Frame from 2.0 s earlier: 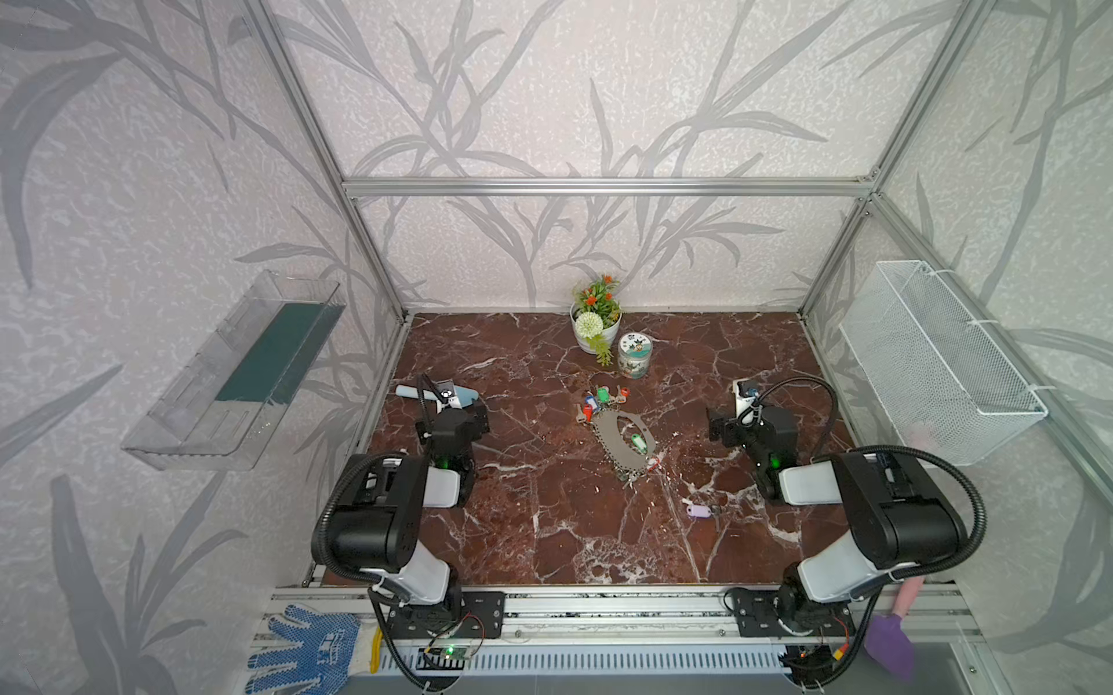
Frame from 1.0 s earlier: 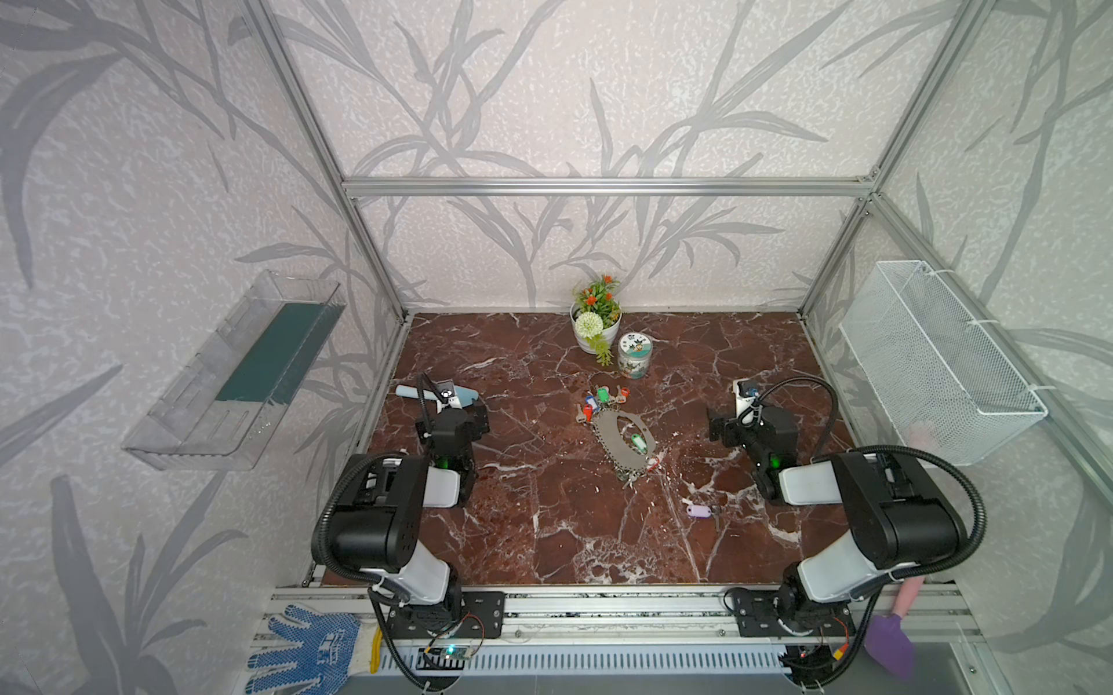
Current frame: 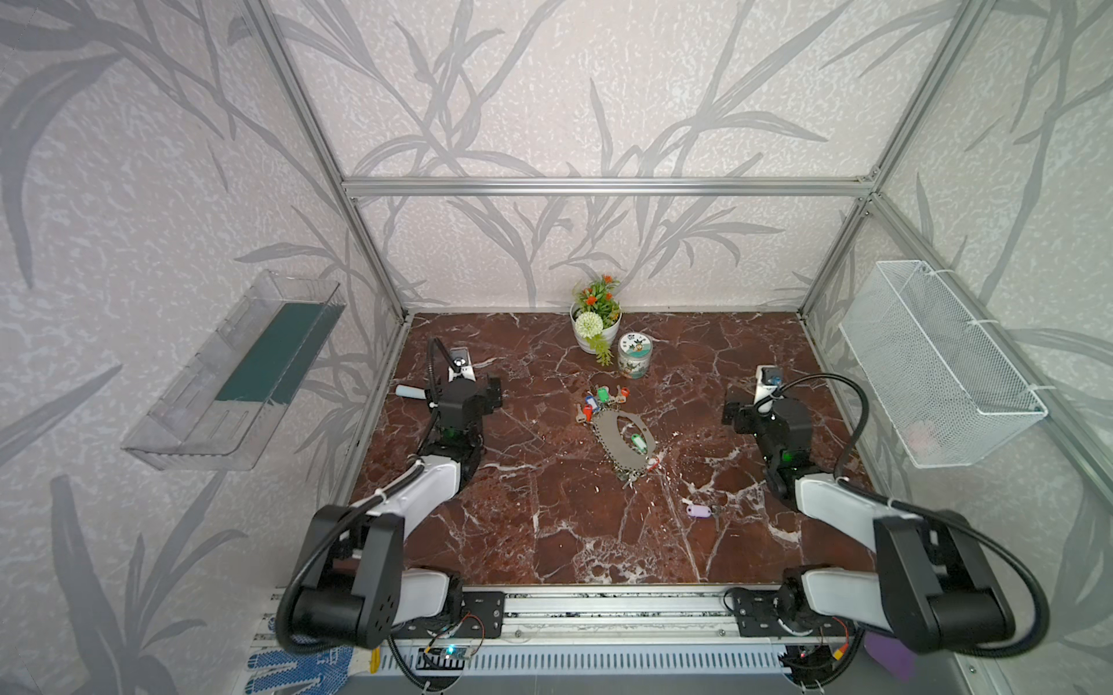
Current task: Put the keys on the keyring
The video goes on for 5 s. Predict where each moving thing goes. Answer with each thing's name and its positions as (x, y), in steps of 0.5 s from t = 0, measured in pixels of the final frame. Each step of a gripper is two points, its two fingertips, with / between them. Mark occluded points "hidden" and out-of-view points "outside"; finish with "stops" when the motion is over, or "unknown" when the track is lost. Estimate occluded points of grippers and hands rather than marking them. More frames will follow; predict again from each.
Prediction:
left gripper: (482, 389)/(499, 389) (525, 407)/(538, 416) (584, 451)/(592, 465) (599, 450)/(607, 462) (601, 448)/(609, 460) (602, 448)/(609, 459) (604, 451)/(608, 456) (606, 442)/(609, 447) (613, 423)/(615, 428) (624, 405)/(624, 410) (632, 406)/(632, 409)
right gripper: (725, 420)/(730, 405) (741, 402)/(751, 383) (734, 427)/(741, 408) (725, 434)/(730, 415) (723, 435)/(728, 416) (722, 436)/(727, 419) (718, 437)/(723, 419) (707, 424)/(716, 408) (689, 395)/(706, 381) (657, 392)/(671, 377) (641, 398)/(651, 384)

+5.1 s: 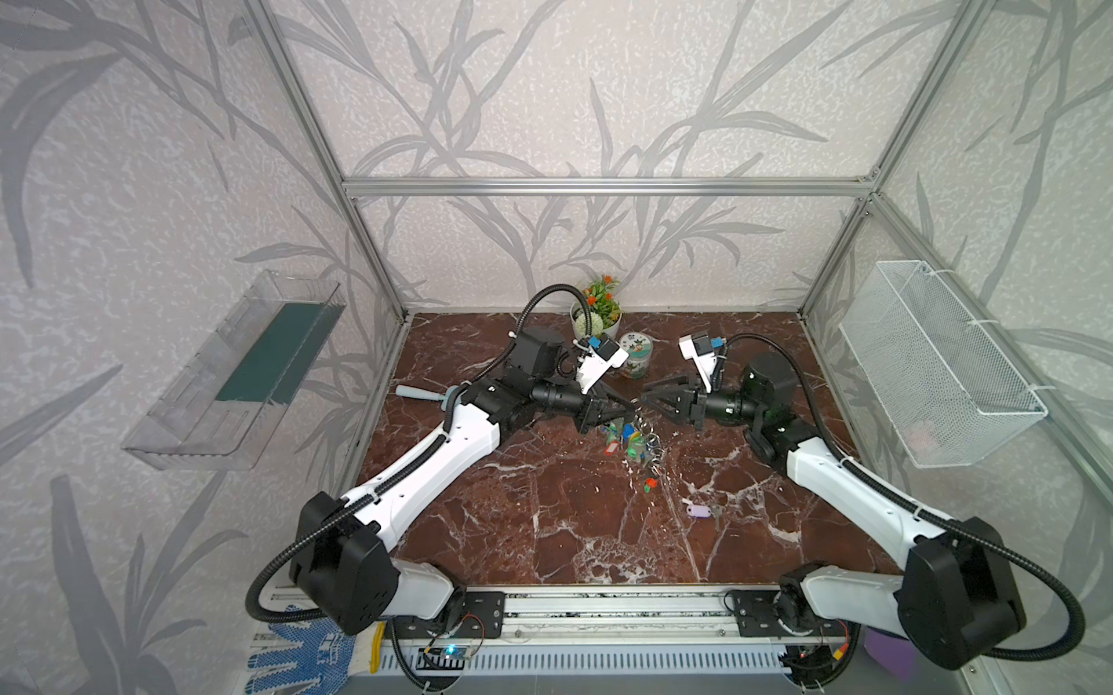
left gripper: (633, 407)/(633, 410) (635, 404)/(635, 408) (636, 400)/(636, 405) (634, 398)/(633, 403) (632, 394)/(630, 402) (617, 391)/(614, 402) (616, 383)/(616, 392) (627, 384)/(627, 390) (629, 386)/(629, 392) stops

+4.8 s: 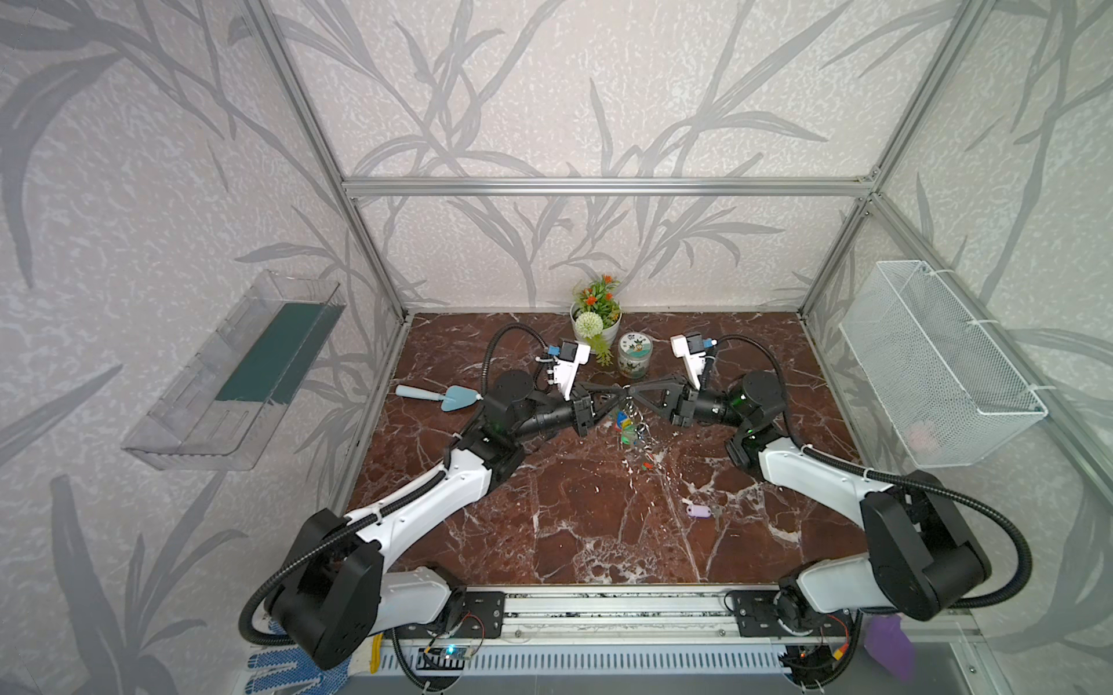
left gripper: (628, 389)/(628, 394) (626, 402)/(626, 406) (625, 410)/(625, 414) (626, 408)/(626, 414) (626, 403)/(625, 409) (611, 391)/(609, 401) (609, 394)/(608, 405) (617, 400)/(617, 410) stops

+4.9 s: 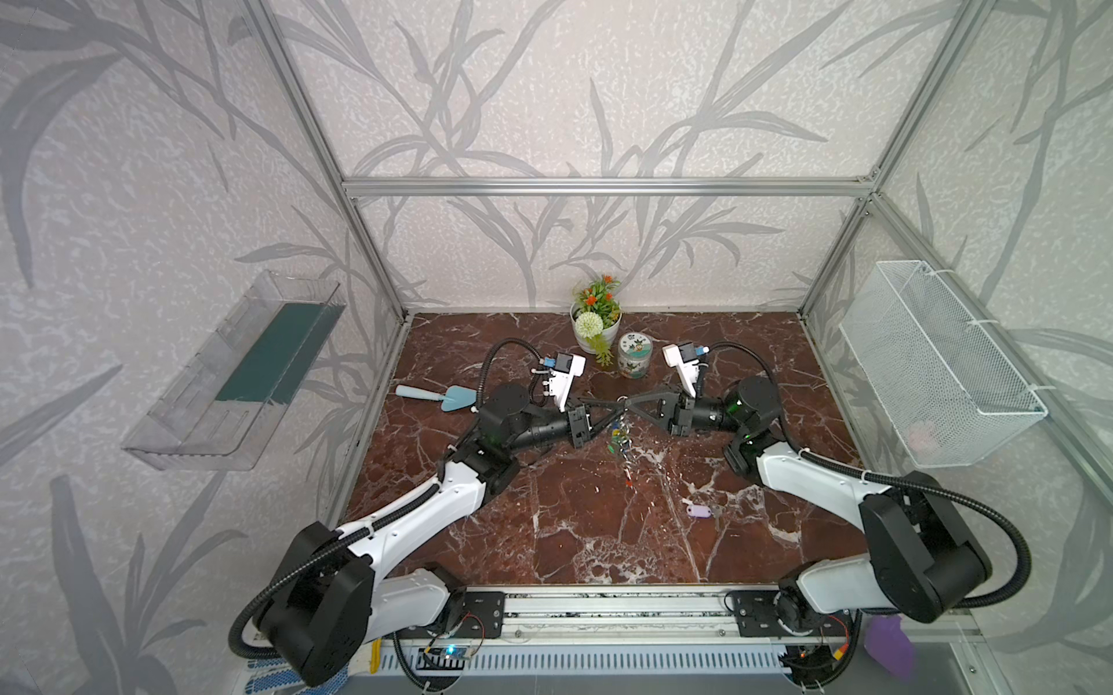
large metal keyring with coloured key tags: (621, 440) (623, 442) (622, 446) (613, 450) (613, 453) (628, 458) (642, 453) (646, 453) (641, 456) (617, 470) (614, 473)
left gripper: (624, 405)/(624, 410) (622, 408)/(622, 413) (618, 411)/(618, 416) (607, 417)/(607, 422) (609, 421)/(609, 427) (620, 432)/(620, 437) (635, 433)/(634, 440) (638, 434)/(637, 440) (633, 436)/(631, 443) (608, 445)/(607, 452) (605, 448)/(603, 455)
right gripper: (624, 405)/(626, 400) (623, 406)/(626, 401) (627, 406)/(631, 399) (650, 405)/(657, 389) (654, 409)/(666, 394) (657, 417)/(672, 403) (660, 428)/(674, 417) (668, 435)/(681, 426) (682, 450)/(693, 441) (708, 499)/(714, 486) (704, 514)/(708, 502)

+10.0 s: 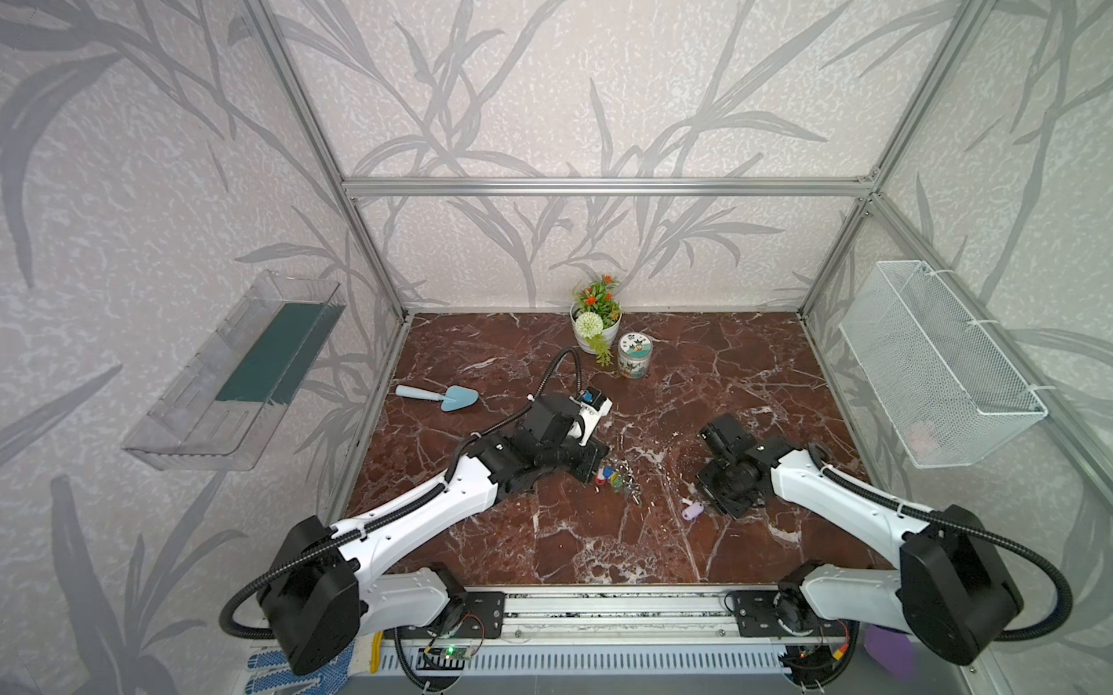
key with lilac tag: (694, 509) (696, 509) (699, 508) (702, 499) (688, 475) (657, 459) (645, 461) (640, 462) stops
left gripper: (609, 448)/(607, 455) (609, 448)/(607, 455) (609, 448)/(607, 455) (609, 448)/(607, 455) (609, 449)/(608, 456) (612, 453)/(611, 460) (617, 459)/(615, 465) (619, 463)/(618, 469) stops
right gripper: (706, 507)/(697, 492) (707, 508)/(697, 494) (708, 508)/(699, 497) (708, 499)/(704, 491) (690, 474)/(691, 468) (659, 456)/(661, 451) (646, 458)/(648, 454) (641, 460)/(643, 455) (635, 462)/(637, 457) stops

